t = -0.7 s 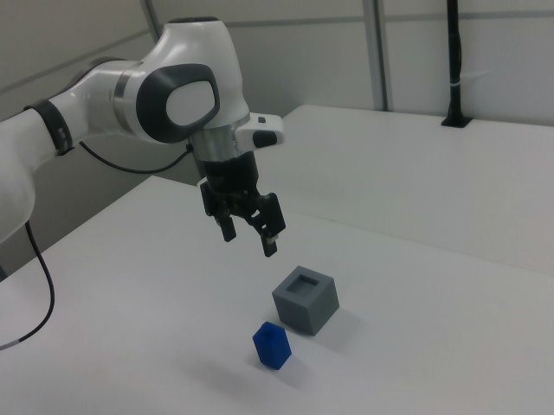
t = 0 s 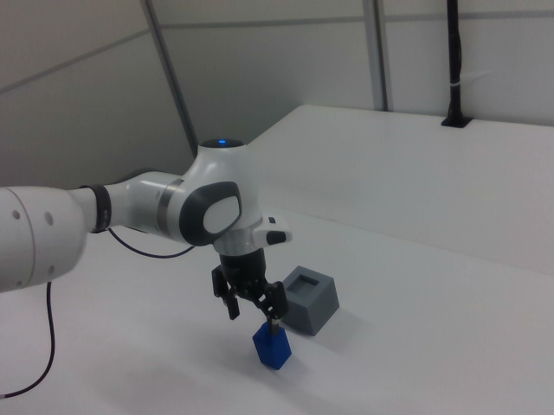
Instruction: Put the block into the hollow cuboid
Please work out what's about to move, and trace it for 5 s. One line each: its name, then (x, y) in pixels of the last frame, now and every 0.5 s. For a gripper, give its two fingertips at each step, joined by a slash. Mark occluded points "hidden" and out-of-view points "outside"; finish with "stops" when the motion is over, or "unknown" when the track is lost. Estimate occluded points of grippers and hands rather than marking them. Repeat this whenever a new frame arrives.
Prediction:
blue block: (272, 346) (270, 332) (269, 319) (271, 303) (288, 281) (301, 265) (299, 270) (298, 276) (298, 279) stops
gripper: (274, 331)/(238, 318) (286, 348)/(250, 335) (278, 350)/(258, 342) (278, 298)/(258, 292) (295, 276)/(277, 269) (307, 269)/(289, 261) (308, 274)/(290, 266) (304, 279)/(286, 272) (303, 285)/(281, 276) (289, 251)/(254, 238) (260, 247)/(224, 234)

